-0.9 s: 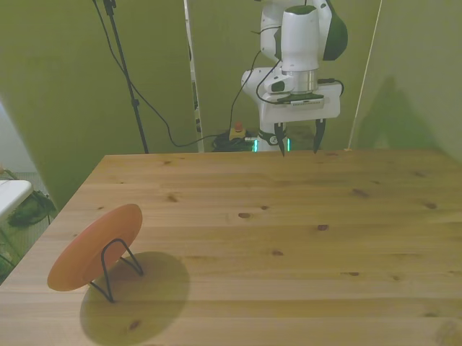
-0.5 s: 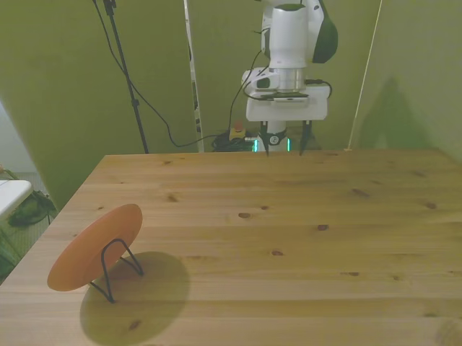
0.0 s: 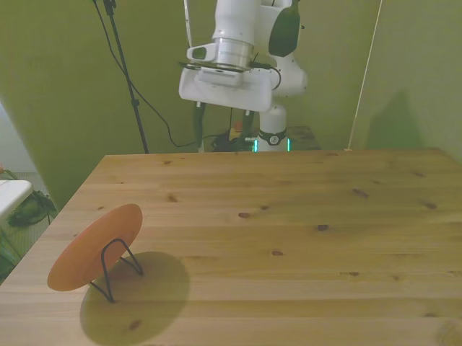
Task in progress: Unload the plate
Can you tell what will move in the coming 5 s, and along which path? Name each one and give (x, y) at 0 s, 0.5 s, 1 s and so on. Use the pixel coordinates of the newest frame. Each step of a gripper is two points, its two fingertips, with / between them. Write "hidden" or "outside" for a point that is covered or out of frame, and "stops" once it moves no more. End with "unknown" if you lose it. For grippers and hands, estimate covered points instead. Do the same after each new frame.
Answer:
orange plate: (95, 247) (95, 247) (95, 247) (95, 247) (95, 247) (95, 247) (95, 247) (92, 248) (85, 243) (103, 220) (141, 186)
black wire plate stand: (115, 268) (115, 268) (115, 268) (115, 268) (115, 268) (115, 268) (115, 268) (111, 268) (105, 266) stops
gripper: (196, 144)/(230, 151) (142, 148)/(177, 160) (105, 160)/(139, 165) (97, 185)/(132, 185) (112, 206)/(151, 202) (115, 217)/(154, 212) (115, 218)/(145, 213) (125, 218)/(136, 216) (129, 216)/(129, 216) (118, 187)/(118, 187) (171, 152)/(172, 152)

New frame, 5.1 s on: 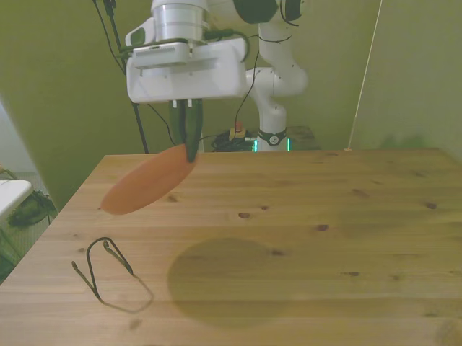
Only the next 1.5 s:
orange plate: (149, 180) (172, 205) (196, 231) (215, 252)
gripper: (187, 157)/(187, 157) (255, 236)/(255, 236) (253, 252)/(253, 252) (248, 253)/(255, 255)

